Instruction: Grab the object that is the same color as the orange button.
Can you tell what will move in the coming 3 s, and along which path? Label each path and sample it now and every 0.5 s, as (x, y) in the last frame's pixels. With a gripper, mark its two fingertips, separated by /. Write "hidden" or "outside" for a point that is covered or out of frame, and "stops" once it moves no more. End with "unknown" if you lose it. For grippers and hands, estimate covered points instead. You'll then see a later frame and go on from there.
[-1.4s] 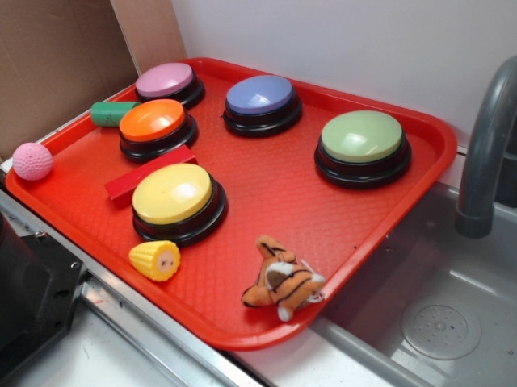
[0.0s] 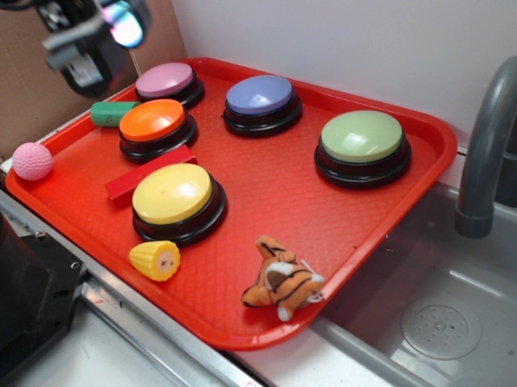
orange plush tiger: (283, 281) (283, 281) (283, 281) (283, 284) (260, 233) (232, 168) (215, 129)
robot's right gripper: (151, 52)/(119, 88) (260, 148)/(209, 197) (296, 231)/(242, 281) (318, 288)/(263, 337) (303, 280)/(268, 318) (260, 203)/(248, 238) (159, 93)/(167, 118)

